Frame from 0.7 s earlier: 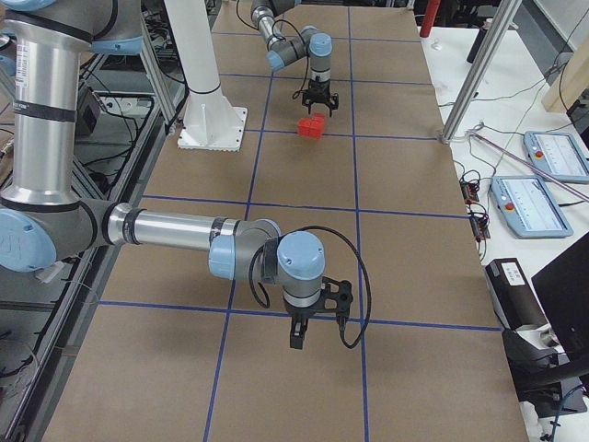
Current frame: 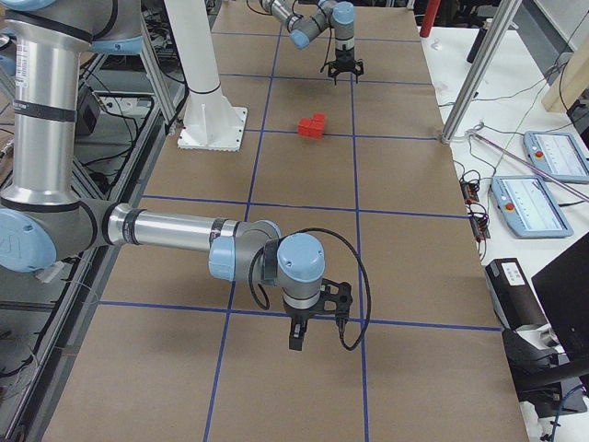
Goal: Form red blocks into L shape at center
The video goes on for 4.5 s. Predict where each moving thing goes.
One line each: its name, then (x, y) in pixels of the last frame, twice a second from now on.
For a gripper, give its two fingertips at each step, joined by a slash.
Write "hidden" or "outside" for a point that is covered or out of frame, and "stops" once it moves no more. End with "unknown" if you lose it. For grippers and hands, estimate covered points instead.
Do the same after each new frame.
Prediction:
robot's left gripper: (356, 85)/(337, 86) (366, 40)/(350, 45) (354, 5)/(343, 13) outside outside stops

